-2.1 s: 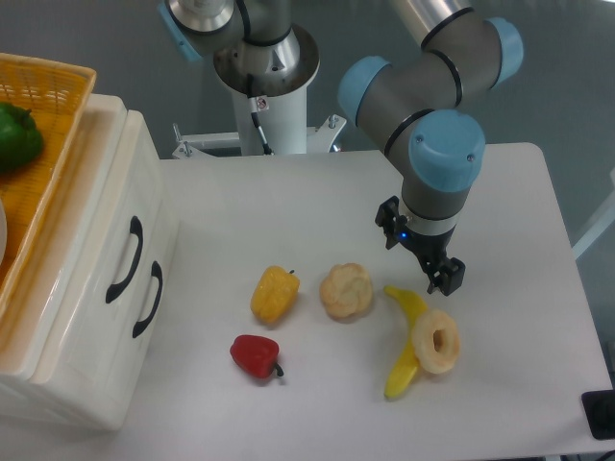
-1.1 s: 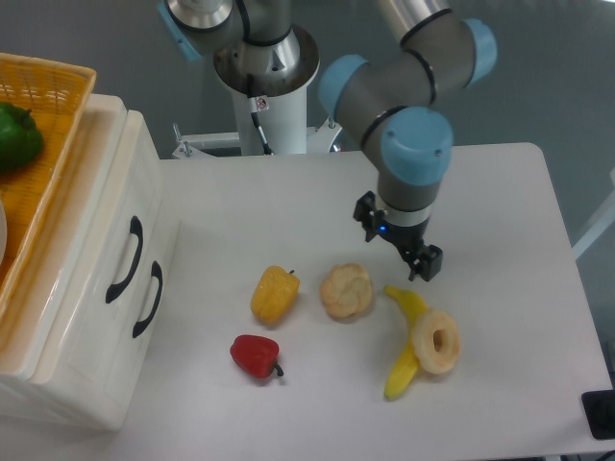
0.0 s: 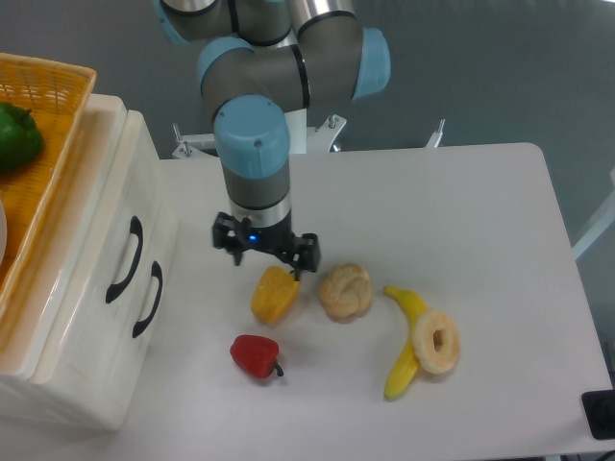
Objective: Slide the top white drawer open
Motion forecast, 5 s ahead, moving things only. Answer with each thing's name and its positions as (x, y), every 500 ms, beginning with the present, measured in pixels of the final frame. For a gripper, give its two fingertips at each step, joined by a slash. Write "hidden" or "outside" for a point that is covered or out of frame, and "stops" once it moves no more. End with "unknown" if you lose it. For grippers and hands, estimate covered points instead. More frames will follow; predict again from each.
top white drawer: (31, 253) (31, 253) (31, 253) (31, 253) (31, 253) (31, 253) (31, 253) (32, 253) (36, 254) (44, 255) (52, 256)
gripper: (299, 273)/(244, 261) (245, 278)/(186, 266) (219, 274)/(158, 261) (195, 269)/(134, 252) (192, 260)/(132, 244) (193, 264)/(133, 248) (194, 268)/(134, 253) (195, 271)/(136, 256) (198, 273)/(139, 258) (203, 276)/(144, 261) (216, 279)/(157, 265)

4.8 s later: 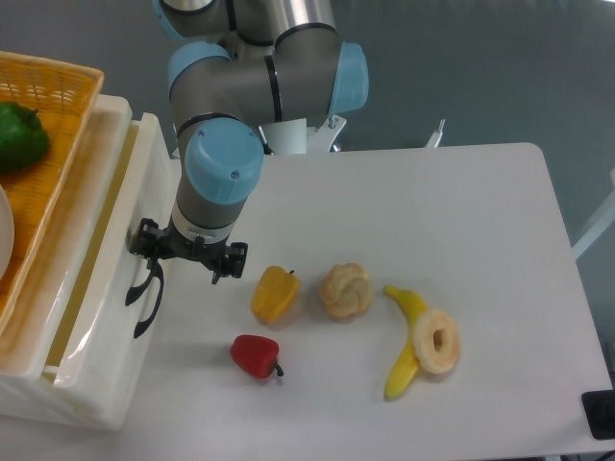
top white drawer: (49, 255) (59, 257) (72, 259) (92, 262) (117, 265) (135, 267) (147, 268) stops
gripper: (213, 278)/(154, 264) (222, 278)/(164, 265) (232, 278)/(173, 266) (254, 281)/(195, 272) (279, 282)/(221, 273) (300, 283)/(242, 274) (307, 283)/(250, 275) (308, 284)/(251, 276) (305, 284)/(250, 275) (340, 283)/(284, 271) (410, 303)/(352, 280)

